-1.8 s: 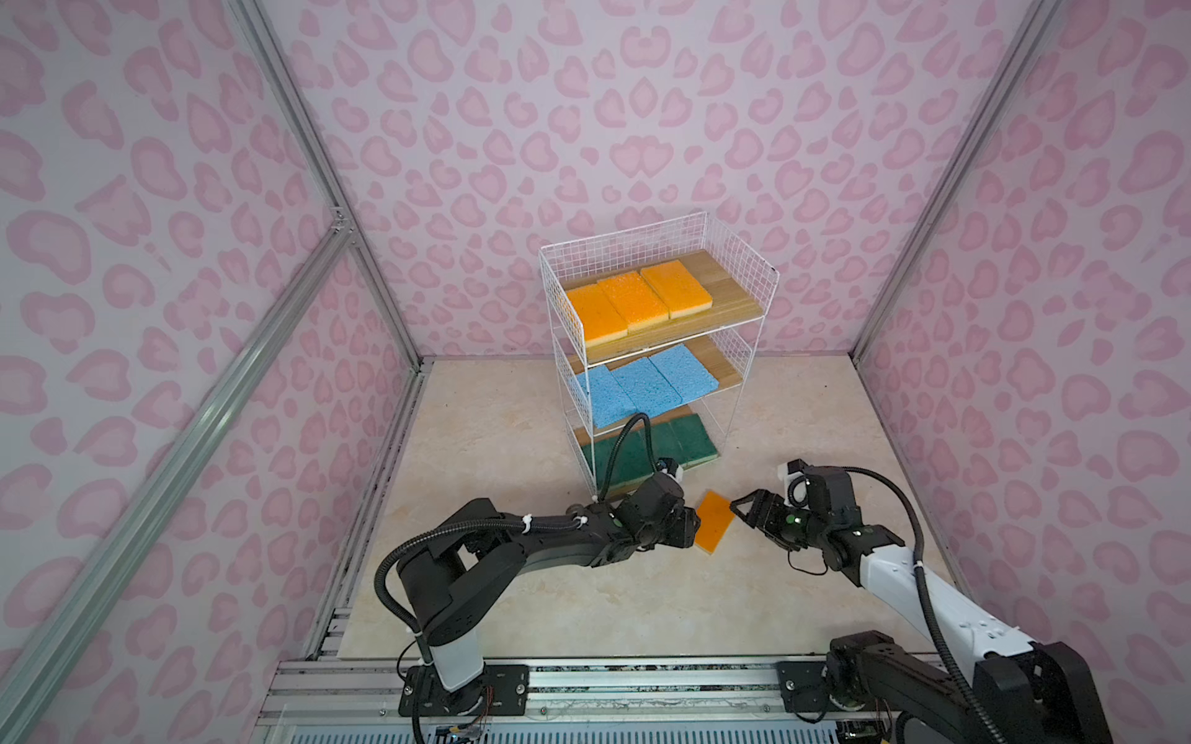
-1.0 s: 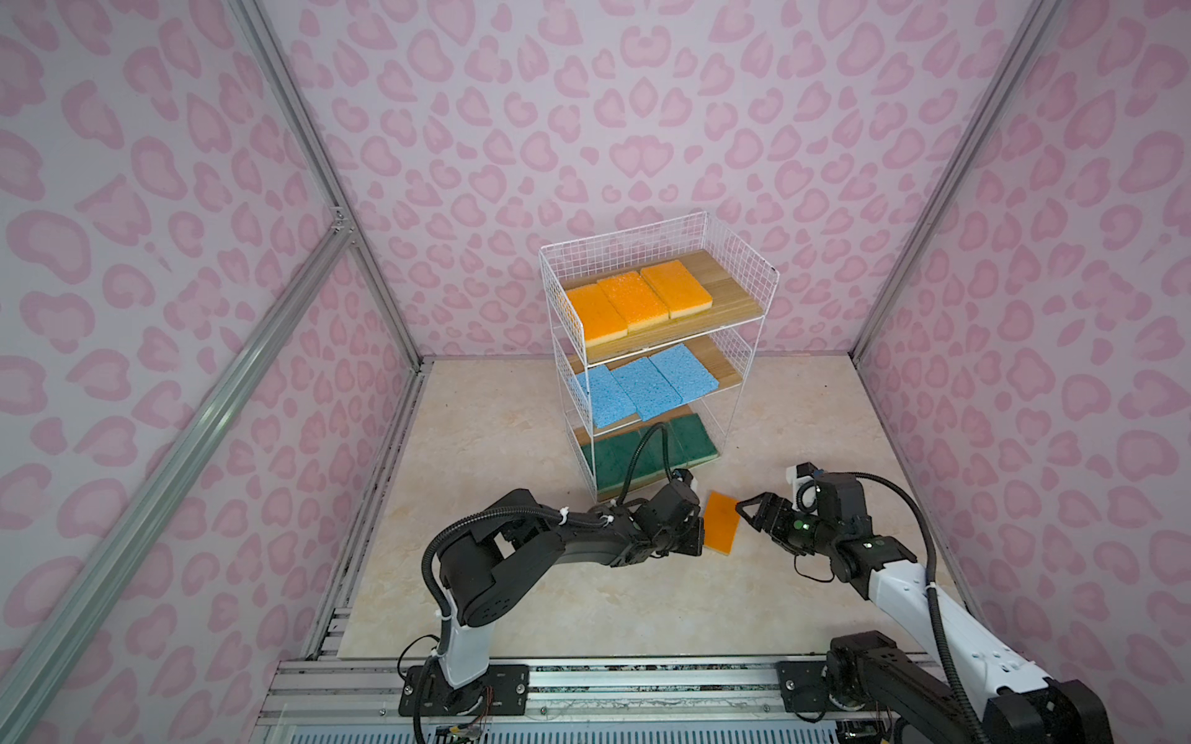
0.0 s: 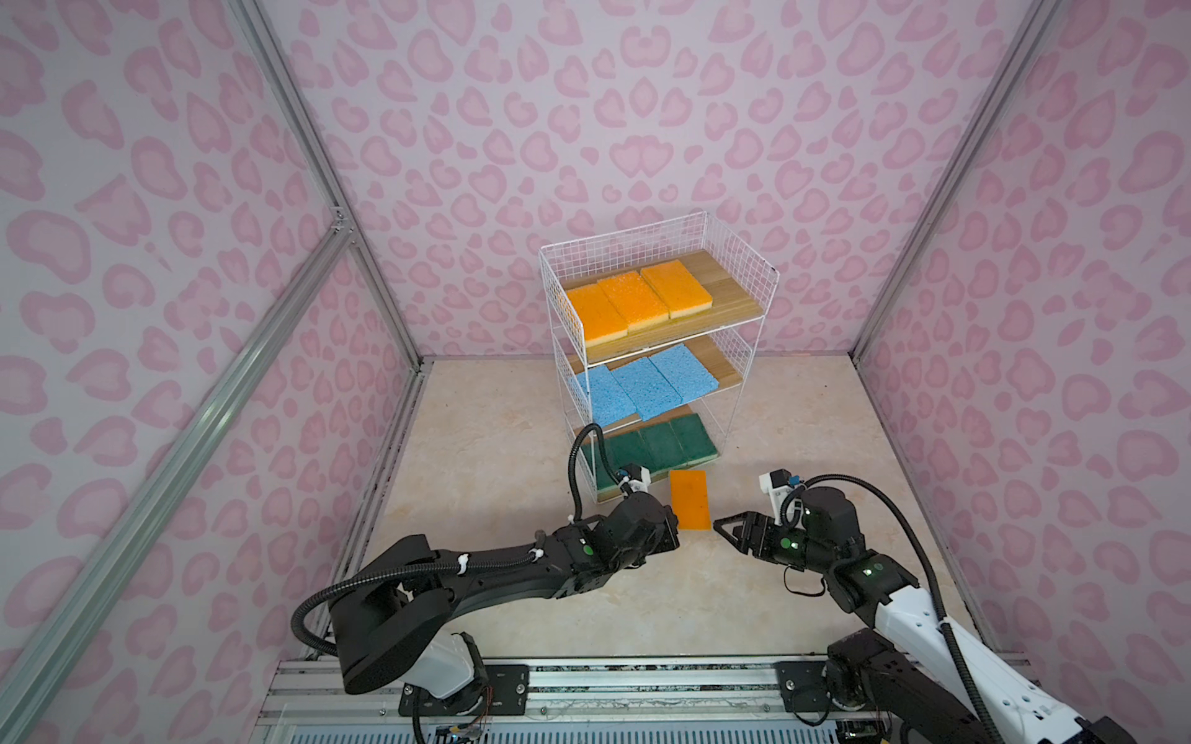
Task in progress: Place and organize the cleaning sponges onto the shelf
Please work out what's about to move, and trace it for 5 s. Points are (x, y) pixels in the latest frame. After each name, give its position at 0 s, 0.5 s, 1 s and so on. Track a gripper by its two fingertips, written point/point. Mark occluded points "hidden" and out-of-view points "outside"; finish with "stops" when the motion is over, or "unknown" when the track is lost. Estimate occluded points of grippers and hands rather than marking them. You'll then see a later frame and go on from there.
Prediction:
orange sponge: (689, 498) (685, 492) (681, 486) (684, 481) (692, 475) (721, 423) (731, 302) (733, 257) stops
robot's left gripper: (676, 519)/(677, 519) (674, 514)/(675, 514) (674, 511)/(676, 511) (665, 512)/(679, 508) (648, 509)/(683, 502) (621, 518)/(659, 518) (599, 520)/(639, 522) (587, 519)/(627, 521) stops
robot's right gripper: (715, 524)/(733, 531) (699, 518)/(708, 522) (700, 511)/(702, 512) (704, 505)/(704, 505) (713, 502)/(714, 502) (750, 453)/(750, 453) (773, 327)/(774, 327) (756, 286)/(757, 286) (754, 286)/(756, 286) (743, 285)/(744, 285) (744, 283)/(745, 283)

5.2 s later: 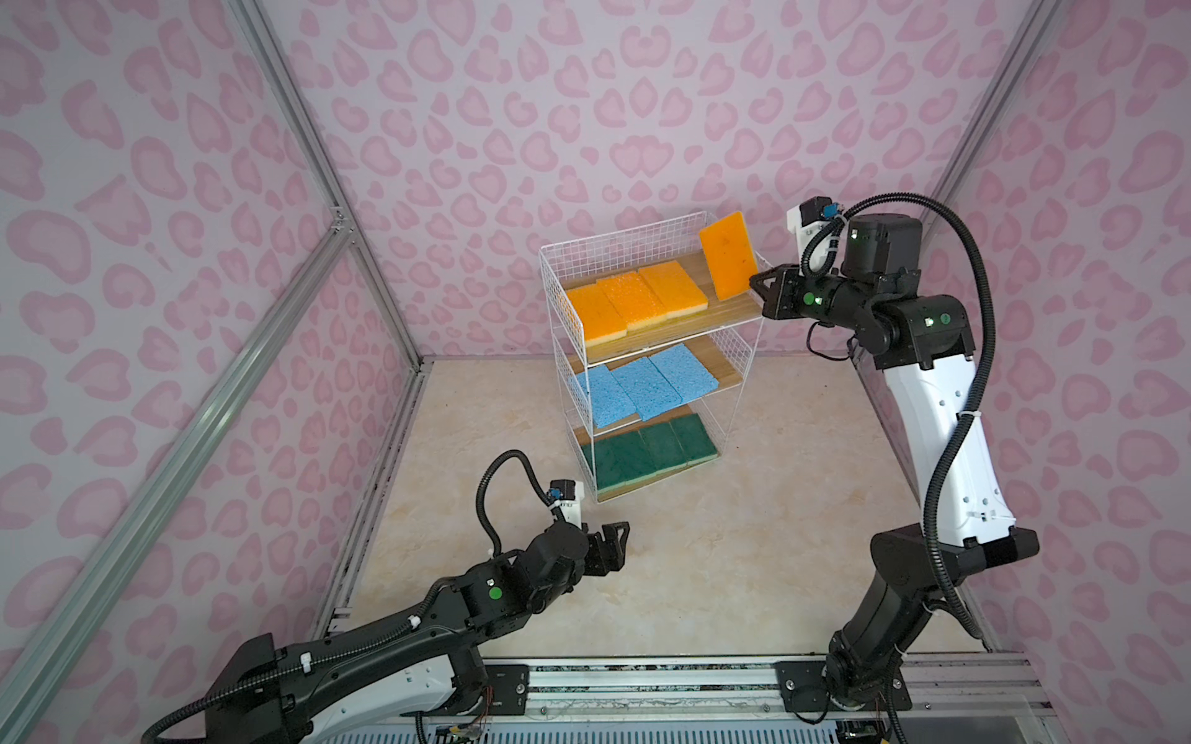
orange sponge: (728, 255) (720, 272) (718, 283) stops
robot's left gripper: (589, 526)/(628, 526) (590, 527)/(629, 527) (592, 525)/(630, 525) (562, 504)/(606, 502) (480, 494)/(533, 480) (441, 484)/(489, 457) (428, 463)/(475, 443) (438, 460)/(485, 448) (448, 458)/(494, 449) stops
robot's right gripper: (751, 281)/(752, 281) (741, 292)/(758, 291) (737, 298)/(763, 298) (760, 319)/(792, 320) (753, 413)/(797, 415) (777, 442)/(826, 451) (808, 456)/(861, 469) (827, 457)/(879, 478) (816, 433)/(868, 449) (794, 464)/(844, 473) (801, 443)/(851, 455)

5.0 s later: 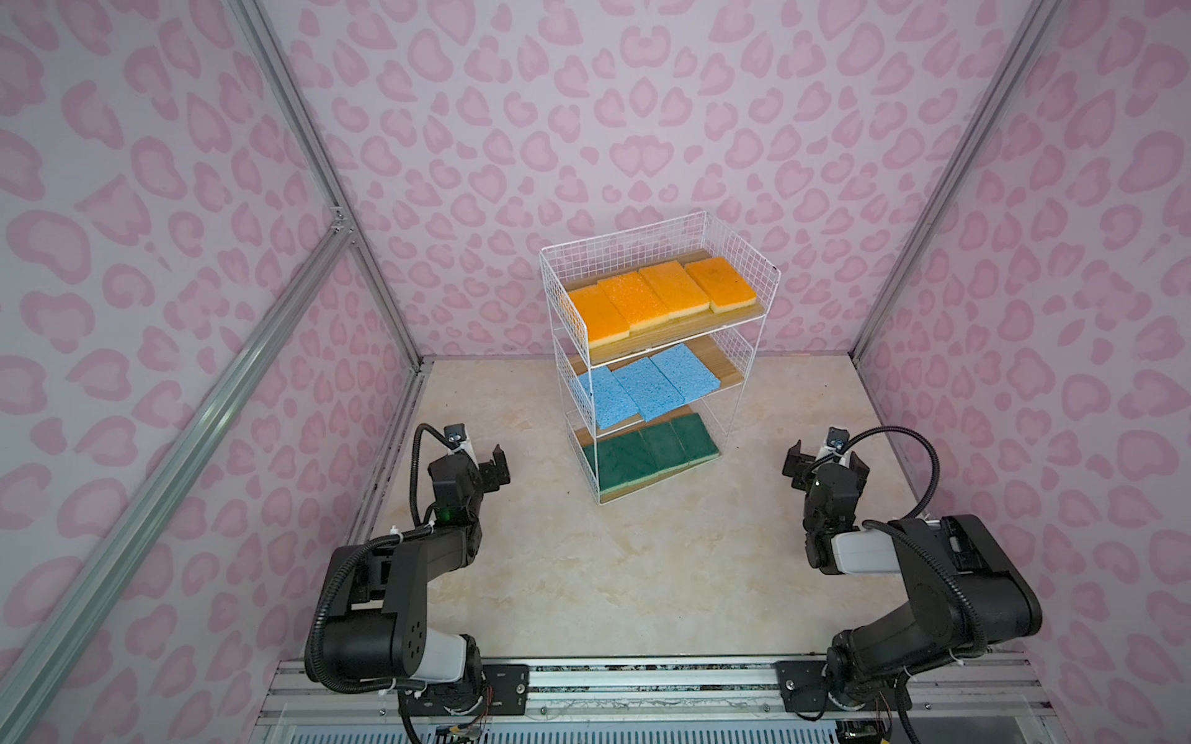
orange sponge: (720, 285) (720, 285) (720, 285) (720, 285) (720, 285) (720, 285) (720, 285) (774, 283) (791, 284) stops
white wire three-tier shelf: (653, 359) (653, 359) (653, 359) (653, 359) (653, 359) (653, 359) (653, 359) (704, 357) (719, 357) stops
robot's left gripper: (453, 455)/(498, 448) (458, 454)/(504, 448) (456, 454)/(502, 448) (456, 454)/(502, 448) (456, 454)/(502, 448) (456, 454)/(502, 448) (459, 440)/(504, 435) (508, 386)/(534, 391) (493, 397)/(507, 413) (468, 410)/(503, 419) (426, 467)/(471, 447)

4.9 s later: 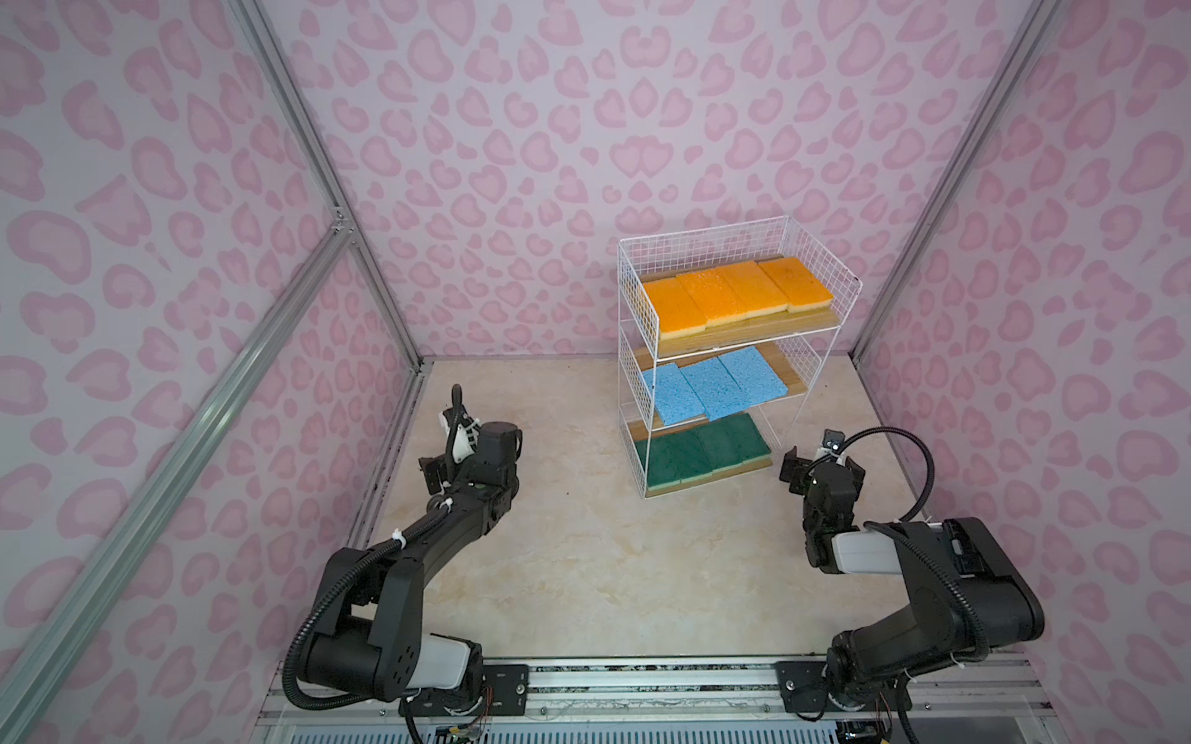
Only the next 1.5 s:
robot's left gripper: (423, 459)/(468, 441) (463, 435)/(510, 428) (492, 418)/(535, 427) (466, 459)/(510, 460)

